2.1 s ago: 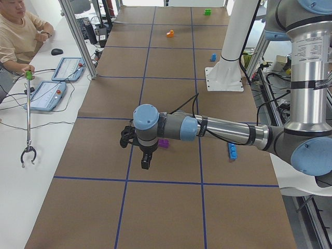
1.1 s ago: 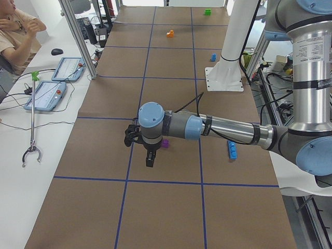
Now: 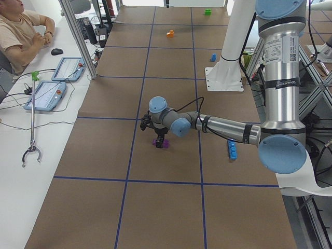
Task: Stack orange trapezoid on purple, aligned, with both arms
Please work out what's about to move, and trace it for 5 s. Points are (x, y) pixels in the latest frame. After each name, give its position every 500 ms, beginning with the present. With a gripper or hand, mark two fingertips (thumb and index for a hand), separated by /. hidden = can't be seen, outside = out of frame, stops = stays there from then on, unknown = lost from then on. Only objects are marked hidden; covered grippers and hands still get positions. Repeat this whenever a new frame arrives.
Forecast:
purple trapezoid block: (161, 143) (161, 143) (161, 143) (161, 132) (161, 106) (161, 84) (161, 80) (161, 76) stops
hand on the left: (40, 35)/(45, 38) (43, 41)/(47, 44) stops
robot's left gripper: (161, 147)/(165, 134) (161, 145)/(165, 133) (162, 148)/(166, 137) (165, 143)/(166, 139) (158, 110)/(159, 106) (166, 84)/(166, 81) (165, 74)/(166, 72) (165, 76)/(165, 74) stops

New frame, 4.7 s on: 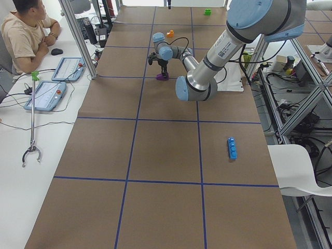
robot's left gripper: (166, 78)/(166, 75) (165, 78)/(166, 72) (163, 71)/(163, 63) (163, 70)/(164, 62) (164, 71)/(164, 63) (164, 71)/(164, 64) (164, 71)/(164, 63) (161, 73)/(162, 65) (167, 92)/(169, 83) (169, 100)/(171, 91) (169, 101)/(172, 92)
robot's right gripper: (169, 8)/(169, 5) (169, 9)/(169, 5) (170, 14)/(170, 10) (170, 27)/(170, 22) (170, 32)/(170, 27) (171, 35)/(171, 30) (171, 36)/(171, 33) (168, 32)/(168, 30) (165, 40)/(165, 38) (168, 64)/(169, 62) (169, 73)/(169, 70)

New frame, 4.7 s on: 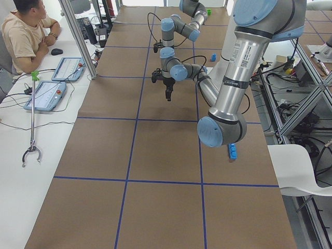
hand on the right: (46, 37)/(43, 40) (46, 37)/(43, 40) (46, 37)/(43, 40) (48, 35)/(48, 37) (51, 32)/(54, 33) (54, 27)/(59, 27) (59, 19)/(63, 19) (61, 14)/(64, 14) (51, 21)/(56, 19) (46, 24)/(52, 22) (45, 25)/(51, 22)
robot's left gripper: (169, 101)/(172, 91) (169, 101)/(172, 92) (169, 101)/(172, 92) (169, 100)/(172, 91) (169, 100)/(172, 91) (169, 100)/(172, 91) (170, 100)/(172, 91) (170, 100)/(172, 91) (168, 100)/(171, 90) (165, 106)/(168, 96) (156, 124)/(160, 111)
robot's right gripper: (169, 70)/(170, 67) (167, 72)/(167, 69) (166, 73)/(166, 70) (166, 73)/(166, 70) (167, 74)/(167, 71) (167, 74)/(167, 72) (167, 75)/(167, 72) (167, 75)/(167, 70) (164, 66)/(164, 59) (161, 40)/(162, 35) (159, 18)/(159, 13)

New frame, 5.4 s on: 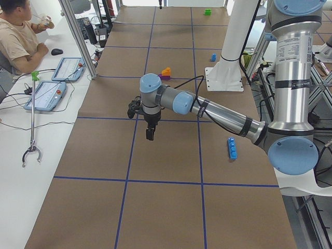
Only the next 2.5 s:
clear plastic drink cup: (48, 22) (48, 22) (53, 17) (57, 11) hidden hidden
hand on the right: (45, 26)/(50, 23) (45, 25)/(51, 22) (50, 19)/(56, 18) (55, 14)/(61, 14) stops
robot's left gripper: (151, 139)/(155, 125) (155, 149)/(157, 133) (156, 159)/(159, 142) (157, 165)/(160, 148) (157, 166)/(160, 149) (156, 169)/(159, 152)
robot's right gripper: (161, 8)/(160, 4) (164, 6)/(164, 1) (164, 2)/outside stops

